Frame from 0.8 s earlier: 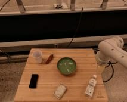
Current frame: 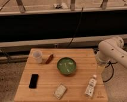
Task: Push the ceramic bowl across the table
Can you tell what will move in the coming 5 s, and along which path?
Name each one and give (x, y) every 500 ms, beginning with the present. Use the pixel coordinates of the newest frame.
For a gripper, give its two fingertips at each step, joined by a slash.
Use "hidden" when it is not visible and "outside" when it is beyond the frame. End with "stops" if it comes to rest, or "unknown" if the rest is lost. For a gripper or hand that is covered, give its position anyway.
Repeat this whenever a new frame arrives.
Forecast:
green ceramic bowl: (67, 66) (67, 66) (67, 66) (67, 66) (67, 66) (67, 66) (67, 66) (67, 66) (67, 66) (66, 66) (64, 66)
robot's right gripper: (98, 74)/(94, 59) (98, 74)/(94, 59) (95, 73)/(91, 59) (92, 73)/(88, 59) (89, 73)/(86, 60) (87, 73)/(83, 60) (85, 73)/(82, 61) (82, 71)/(81, 63) (81, 68)/(81, 66) (80, 68)/(80, 67) (76, 68)/(75, 67)

